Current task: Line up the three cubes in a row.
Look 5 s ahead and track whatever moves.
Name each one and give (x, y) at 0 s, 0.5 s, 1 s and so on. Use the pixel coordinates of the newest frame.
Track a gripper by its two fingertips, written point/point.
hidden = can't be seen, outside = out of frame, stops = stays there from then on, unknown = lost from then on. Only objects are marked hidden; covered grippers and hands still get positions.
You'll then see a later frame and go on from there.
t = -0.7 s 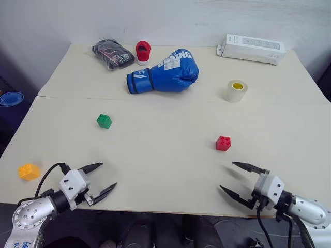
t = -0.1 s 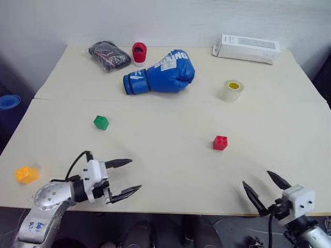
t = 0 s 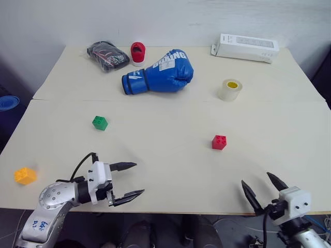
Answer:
red cube: (219, 143) (217, 143) (215, 143) (216, 148) (220, 164) (217, 165) (220, 166) stops
green cube: (100, 123) (100, 123) (100, 123) (100, 123) (100, 123) (100, 123) (103, 122) (114, 121) (129, 125) (143, 129) (170, 149)
orange cube: (25, 176) (25, 176) (25, 176) (25, 176) (25, 176) (25, 176) (31, 172) (38, 166) (35, 167) (32, 169) (30, 171)
left gripper: (137, 164)/(145, 190) (138, 163)/(146, 188) (139, 161)/(148, 186) (141, 160)/(150, 185) (140, 162)/(149, 186) (128, 161)/(139, 183) (97, 154)/(116, 166) (80, 145)/(102, 148) (108, 136)/(124, 143) (137, 128)/(147, 137) (171, 141)/(175, 155)
right gripper: (267, 172)/(242, 180) (249, 159)/(228, 167) (231, 147)/(215, 154) (217, 141)/(207, 150) (215, 156)/(216, 170) (215, 151)/(217, 170) (226, 138)/(223, 163) (235, 132)/(224, 157) (236, 134)/(224, 159) (238, 136)/(224, 161) (246, 144)/(231, 168)

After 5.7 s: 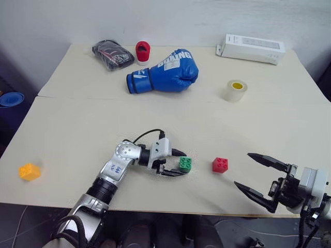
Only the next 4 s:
orange cube: (29, 172) (29, 172) (29, 173) (32, 169) (68, 159) (104, 148) (139, 146) (153, 159) (151, 162)
left gripper: (187, 156)/(187, 173) (117, 134)/(132, 153) (26, 167)/(56, 164) (13, 192)/(41, 180) (57, 171)/(77, 168) (101, 150)/(113, 155) (144, 141)/(147, 153) (160, 155)/(159, 167) (153, 153)/(151, 174)
right gripper: (247, 154)/(234, 181) (244, 151)/(235, 182) (226, 156)/(222, 190) (227, 156)/(221, 190) (231, 160)/(223, 192) (235, 165)/(225, 195) (241, 168)/(229, 197) (247, 165)/(233, 193) (247, 159)/(234, 187)

